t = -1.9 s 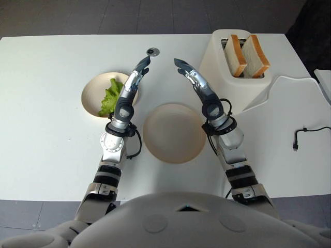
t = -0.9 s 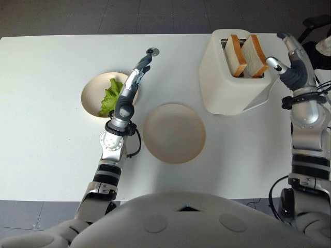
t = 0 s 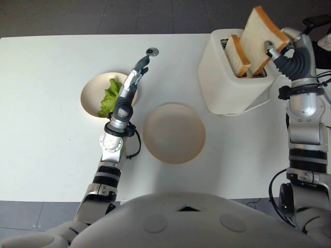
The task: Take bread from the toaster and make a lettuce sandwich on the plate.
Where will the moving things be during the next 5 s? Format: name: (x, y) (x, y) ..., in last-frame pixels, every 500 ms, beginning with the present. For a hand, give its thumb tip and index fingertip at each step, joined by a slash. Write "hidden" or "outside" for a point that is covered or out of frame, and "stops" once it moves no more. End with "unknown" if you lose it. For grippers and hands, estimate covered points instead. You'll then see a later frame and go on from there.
slice of white bread: (262, 41) (245, 44) (188, 112) (173, 132) (166, 132) (164, 131) (174, 135) (184, 139) stops
green lettuce leaf: (113, 98) (118, 95) (121, 97) (123, 101) (119, 99) (132, 97) (160, 117) (183, 136) (186, 136) stops
small beige plate: (110, 95) (110, 93) (113, 97) (117, 99) (114, 102) stops
large beige plate: (174, 133) (174, 133) (173, 133) (177, 135) (177, 134) (177, 133) (180, 135) (184, 138) stops
left robot hand: (123, 111)/(148, 56) (125, 88)/(113, 59) (131, 89)/(116, 69) (128, 96)/(117, 74) (118, 104)/(114, 89) (129, 104)/(129, 89) (154, 121)/(158, 107) (173, 136)/(181, 125) (181, 144)/(190, 121) (181, 140)/(189, 106) (177, 132)/(185, 98)
right robot hand: (267, 44)/(281, 34) (266, 37)/(283, 34) (197, 102)/(205, 91) (173, 119)/(176, 105) (182, 120)/(161, 99) (206, 116)/(165, 85) (232, 116)/(176, 75) (247, 118)/(184, 71) (247, 117)/(184, 71) (246, 91)/(223, 36) (244, 65)/(250, 19)

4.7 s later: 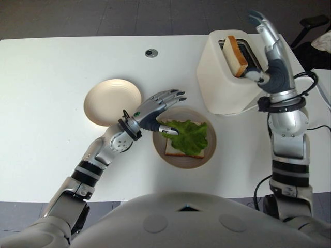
slice of white bread: (185, 139) (185, 139) (185, 139) (185, 139) (185, 139) (186, 138) (185, 136) (181, 129) (178, 125) (178, 125) (175, 87)
slice of white bread: (234, 61) (237, 53) (241, 42) (239, 42) (195, 118) (187, 131) (184, 130) (179, 123) (176, 118) (176, 118) (174, 81)
green lettuce leaf: (186, 136) (186, 136) (186, 136) (186, 136) (186, 136) (186, 136) (184, 133) (179, 127) (175, 122) (175, 122) (174, 83)
small beige plate: (113, 102) (113, 102) (113, 102) (113, 102) (113, 102) (113, 102) (113, 102) (113, 102) (113, 102) (113, 102) (108, 94)
large beige plate: (185, 138) (185, 138) (185, 138) (185, 138) (185, 138) (186, 137) (185, 136) (181, 131) (179, 127) (179, 127) (176, 86)
left robot hand: (178, 133)/(186, 98) (177, 132)/(184, 98) (174, 127)/(180, 94) (156, 109)/(162, 71) (127, 113)/(147, 54) (155, 166)/(189, 118) (173, 190)/(201, 157) (173, 168)/(191, 147) (170, 150)/(174, 147) (162, 181)/(167, 178) (161, 107)/(154, 89)
right robot hand: (246, 74)/(249, 13) (243, 58)/(251, 23) (247, 39)/(260, 26) (259, 29)/(277, 26) (210, 107)/(218, 109) (199, 119)/(199, 113) (209, 117)/(196, 95) (220, 114)/(204, 91) (208, 132)/(202, 131) (204, 168)/(199, 164) (186, 114)/(183, 106)

